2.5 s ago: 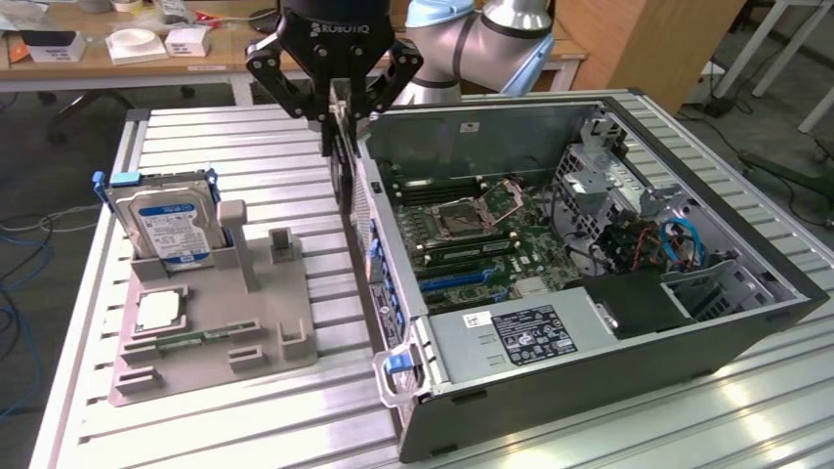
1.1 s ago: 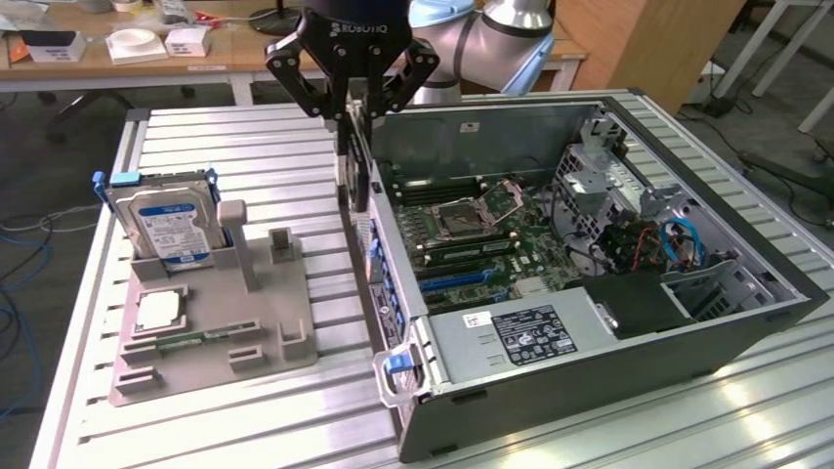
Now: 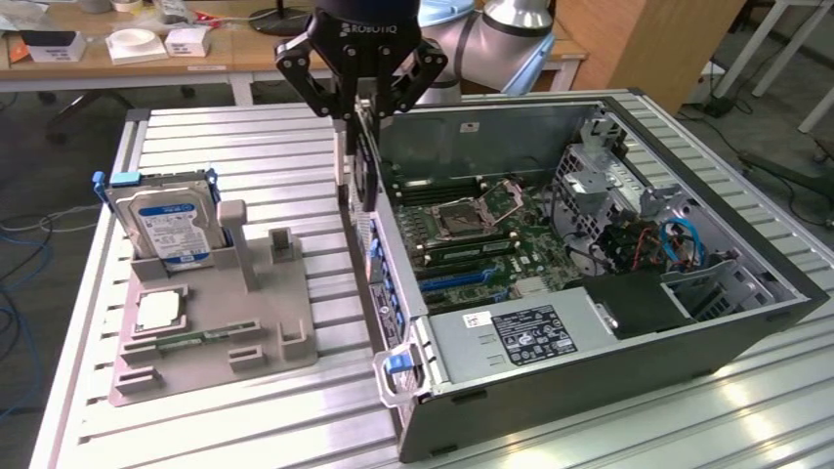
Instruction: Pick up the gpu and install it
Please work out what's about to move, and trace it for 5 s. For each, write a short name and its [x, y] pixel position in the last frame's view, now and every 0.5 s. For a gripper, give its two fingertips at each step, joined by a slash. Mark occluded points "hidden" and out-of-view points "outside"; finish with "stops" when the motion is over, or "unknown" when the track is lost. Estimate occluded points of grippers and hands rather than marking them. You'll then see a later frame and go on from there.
graphics card: [365, 145] [371, 144] [376, 143] [382, 143] [388, 142] [393, 142] [398, 142] [402, 141] [407, 141] [412, 140] [417, 139]
gripper: [367, 153]/[350, 155] [373, 153]/[356, 154] [378, 152]/[362, 154] [384, 152]/[367, 153] [389, 151]/[372, 153] [394, 151]/[378, 152] [399, 150]/[383, 152] [404, 150]/[387, 151] [408, 149]/[392, 151] [413, 149]/[397, 151] [418, 149]/[402, 150]

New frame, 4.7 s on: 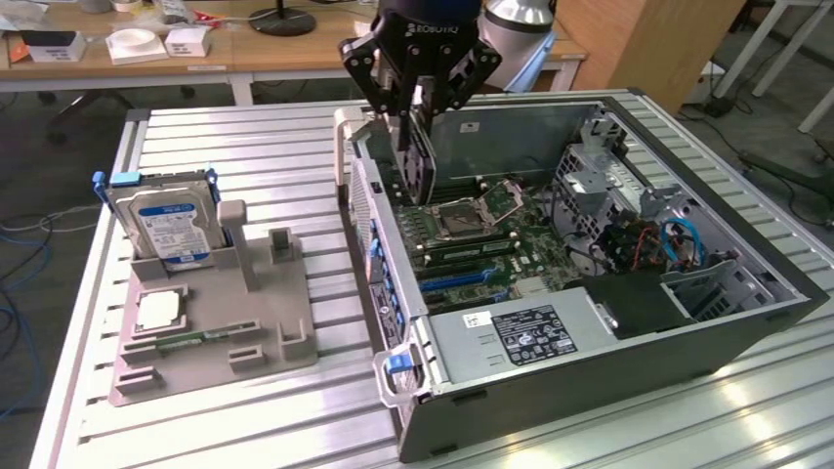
graphics card: [414, 139] [418, 139] [422, 139] [427, 138] [431, 138] [435, 138] [439, 138] [445, 137] [450, 136] [454, 135] [458, 135]
gripper: [415, 149]/[399, 150] [419, 149]/[403, 150] [423, 148]/[407, 150] [427, 148]/[411, 149] [432, 147]/[416, 149] [436, 147]/[420, 148] [440, 147]/[425, 148] [445, 146]/[430, 147] [450, 146]/[435, 147] [455, 145]/[440, 147] [460, 145]/[445, 146]

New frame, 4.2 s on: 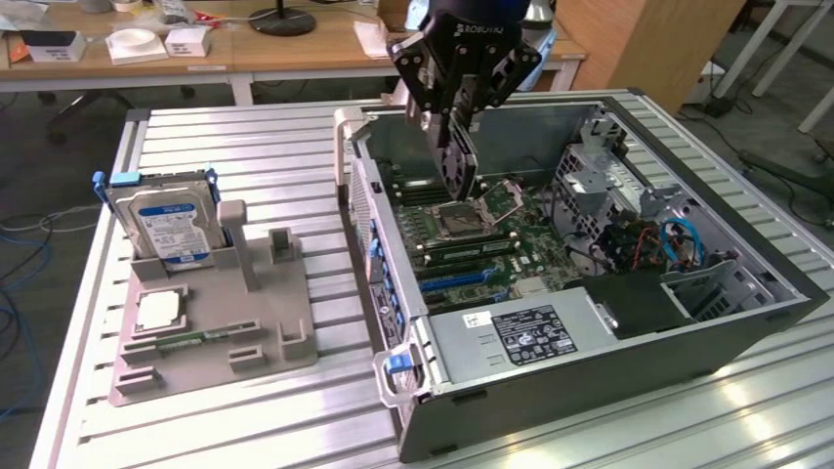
graphics card: [452, 135] [456, 135] [460, 135] [464, 134] [467, 134] [472, 134] [475, 134] [477, 133] [480, 133] stops
gripper: [452, 145]/[437, 147] [457, 145]/[442, 146] [462, 145]/[447, 146] [467, 144]/[452, 145] [471, 144]/[456, 145] [475, 143]/[460, 145] [479, 143]/[464, 144] [481, 143]/[466, 144] [484, 143]/[469, 144] stops

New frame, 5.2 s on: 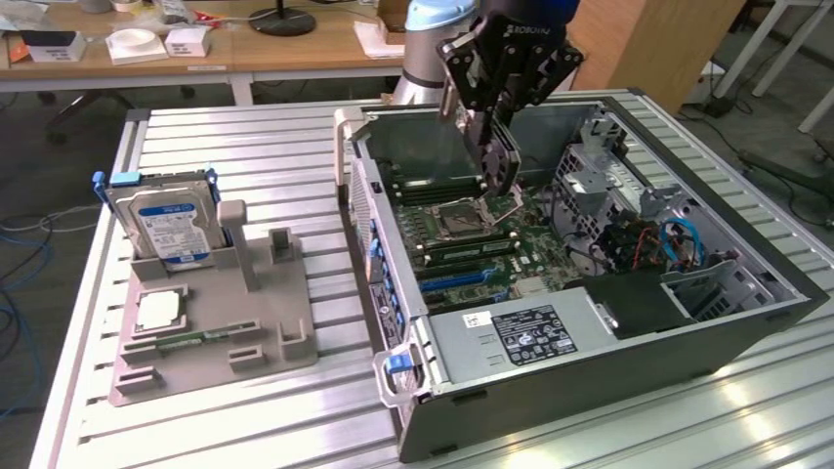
graphics card: [487, 132] [492, 132] [496, 131] [498, 131] stops
gripper: [491, 142]/[477, 143] [496, 142]/[481, 143] [502, 141]/[487, 143] [506, 141]/[492, 142] stops

